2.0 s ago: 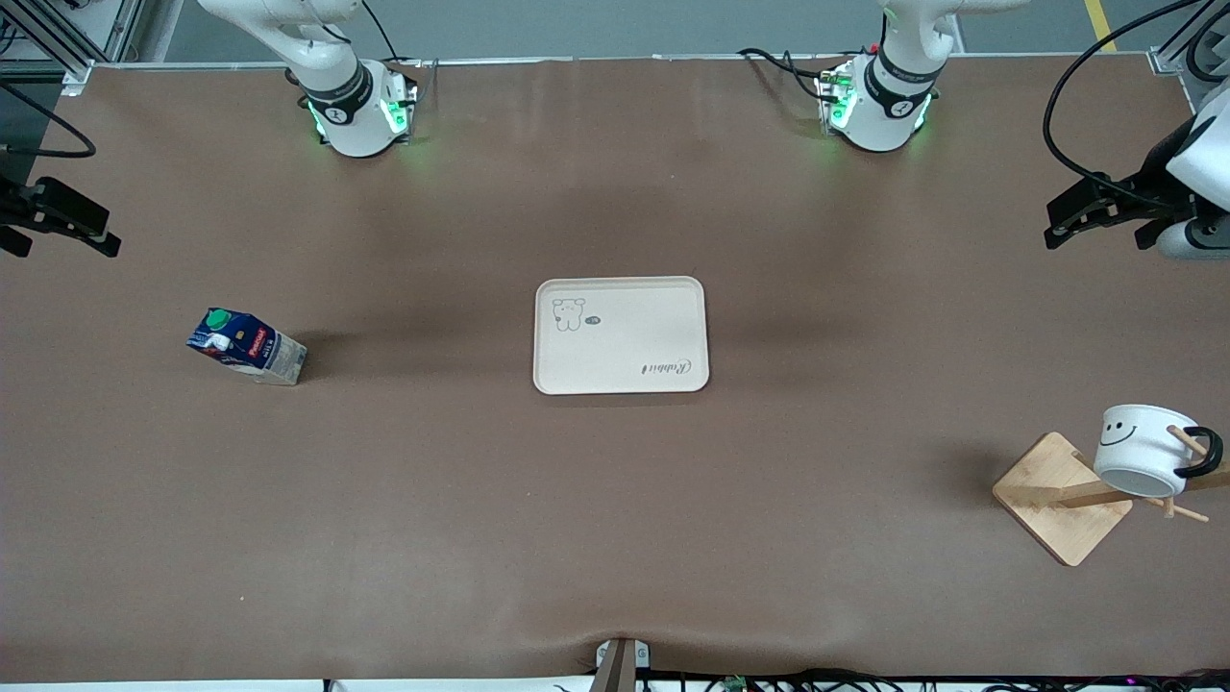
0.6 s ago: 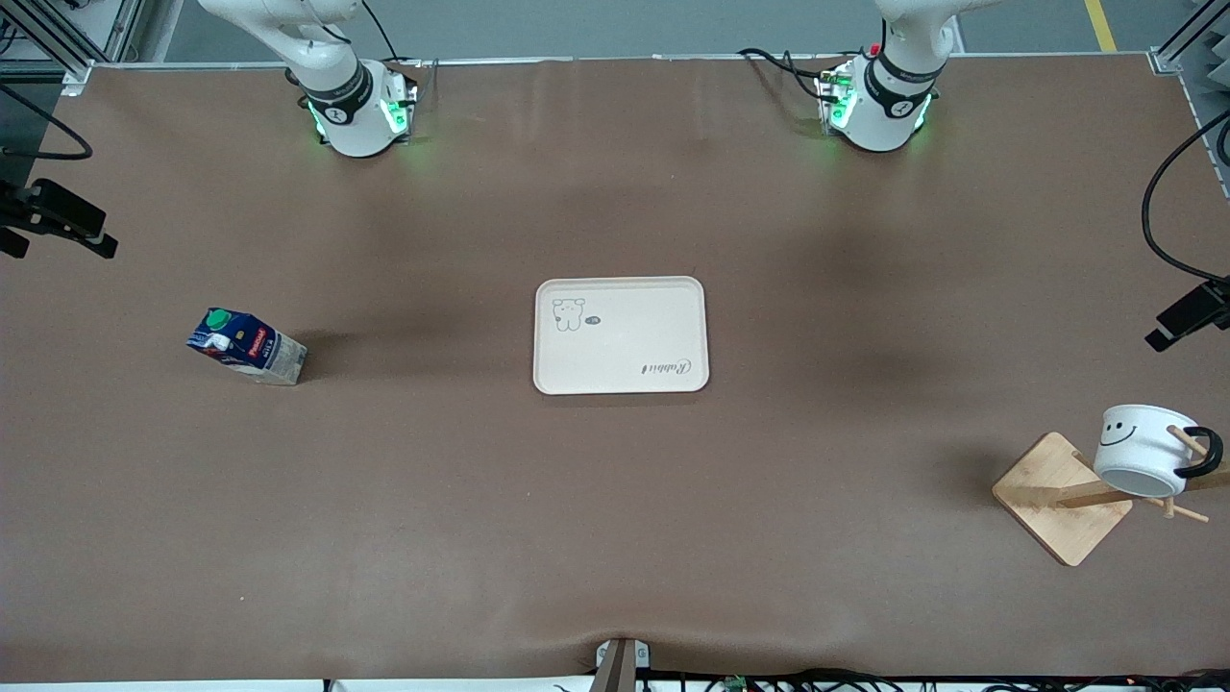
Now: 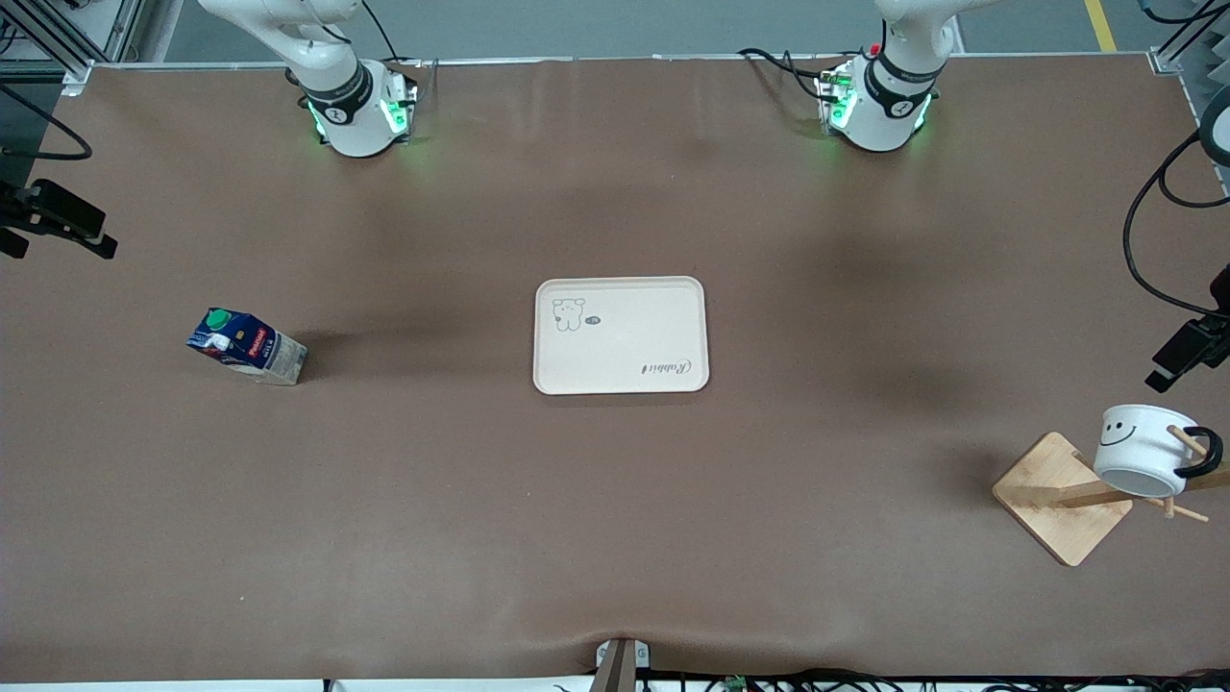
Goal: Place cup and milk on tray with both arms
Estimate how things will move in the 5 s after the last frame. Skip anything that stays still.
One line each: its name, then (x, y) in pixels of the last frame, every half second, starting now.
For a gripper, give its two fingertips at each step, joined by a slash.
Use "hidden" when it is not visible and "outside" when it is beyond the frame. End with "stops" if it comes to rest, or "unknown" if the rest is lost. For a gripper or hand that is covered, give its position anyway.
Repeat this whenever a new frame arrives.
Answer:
white smiley mug: (1149, 450) (1149, 450) (1149, 452) (1154, 455) (1154, 447) (1138, 435) (1090, 408) (996, 381) (863, 356) hidden hidden
robot's left gripper: (1157, 389)/(1204, 366) (1143, 423)/(1188, 400) (1119, 439)/(1163, 418) (1118, 441)/(1142, 429) (1116, 441)/(1120, 439) (1100, 435)/(1104, 433) (1053, 403)/(1057, 402) (972, 367)/(976, 367) (830, 345)/(834, 344) (737, 326)/(741, 325) (682, 310)/(685, 308)
robot's right gripper: (28, 251)/(111, 251) (28, 251)/(111, 251) (32, 254)/(113, 255) (40, 294)/(120, 295) (56, 307)/(133, 308) (82, 325)/(154, 327) (93, 332)/(155, 340) (156, 315)/(208, 328) (176, 325)/(225, 339) (192, 324)/(239, 338) (207, 324)/(235, 333)

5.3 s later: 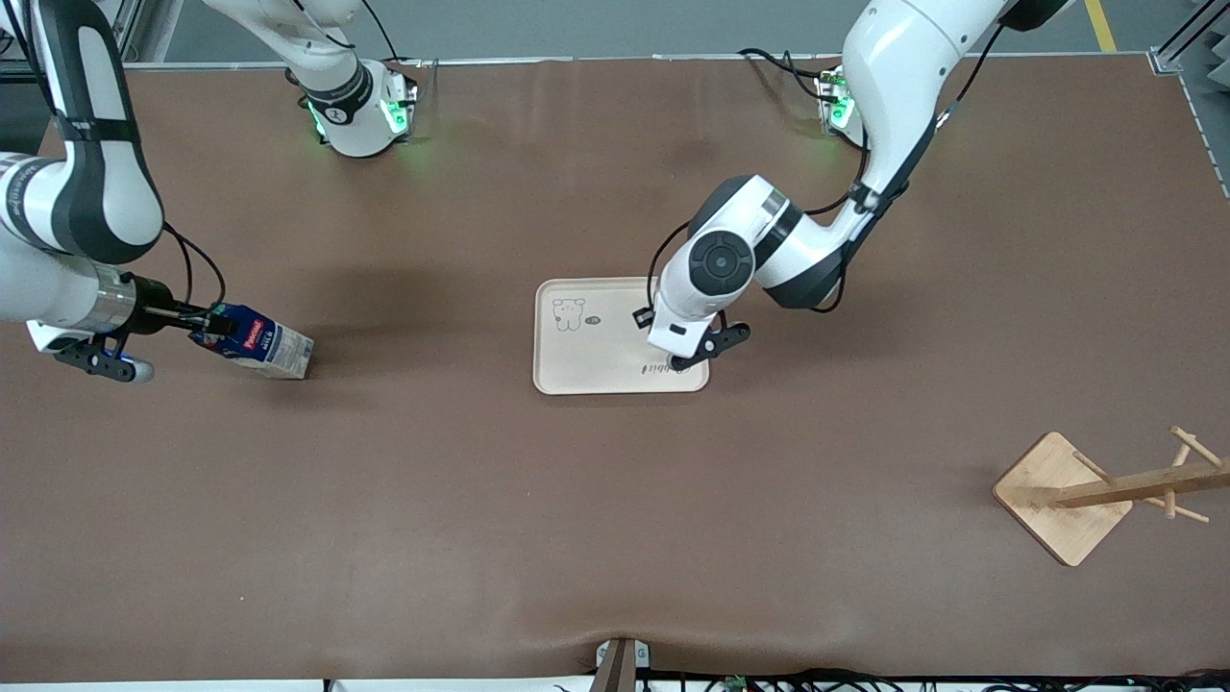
blue and white milk carton: (256, 340) (223, 325) (225, 309) (308, 307) (390, 304) (472, 302) (550, 300) (567, 300) stops
robot's left gripper: (661, 311)/(664, 309) (649, 316)/(652, 314) (648, 321)/(656, 317) (641, 339)/(674, 323) (663, 366)/(709, 339) (756, 395)/(805, 360) (928, 435)/(979, 397) (1057, 426)/(1120, 396) (1096, 375)/(1165, 343) (1152, 329)/outside (1164, 259)/outside
robot's right gripper: (209, 318)/(233, 325) (171, 302)/(196, 309) (171, 290)/(200, 294) (229, 286)/(260, 290) (341, 280)/(372, 282) (470, 269)/(499, 277) (527, 271)/(554, 279) (552, 273)/(578, 281) (556, 279)/(582, 286) (537, 281)/(588, 296) (507, 275)/(567, 292)

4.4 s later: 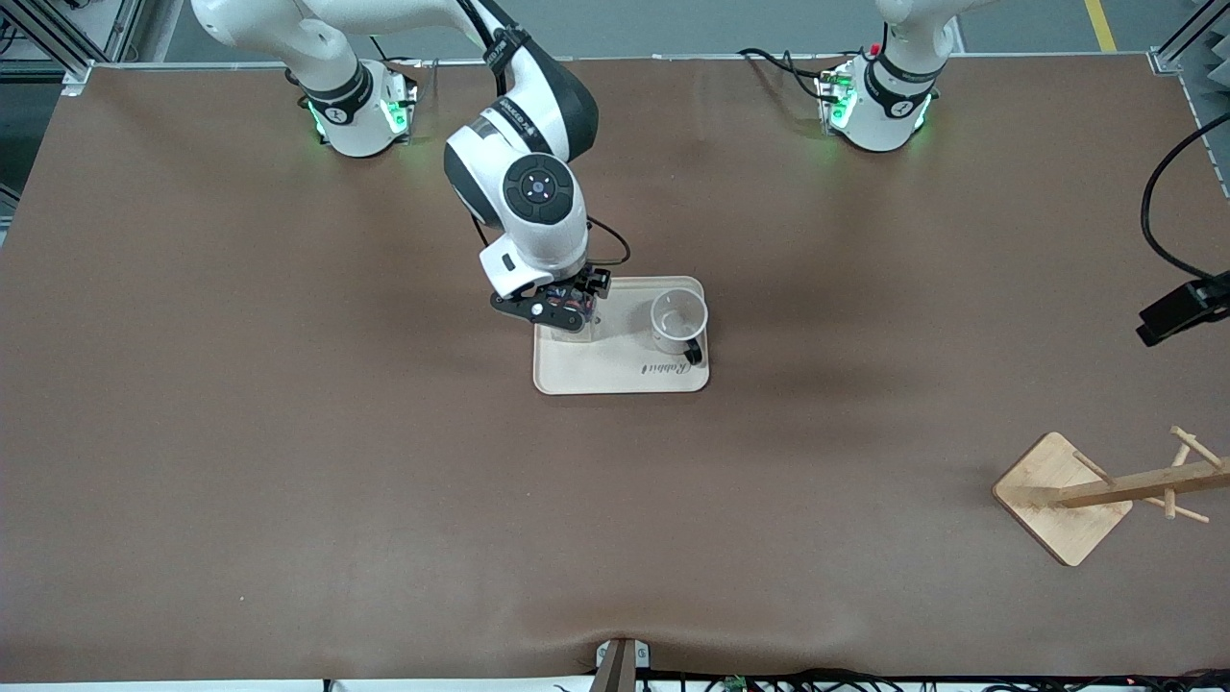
robot's left gripper: (1147, 337)/outside (1168, 264)/outside (1140, 230)/(1225, 213) (1067, 214)/(1149, 207) (1061, 219)/(1143, 214) (1060, 218)/(1142, 215) (1063, 217)/(1145, 214) (1067, 225)/(1150, 221) stops
robot's right gripper: (539, 281)/(587, 294) (515, 276)/(574, 293) (391, 294)/(453, 322) (290, 265)/(360, 288) (195, 286)/(271, 288) (105, 290)/(182, 291) (73, 261)/(152, 256) (70, 258)/(150, 253) stops

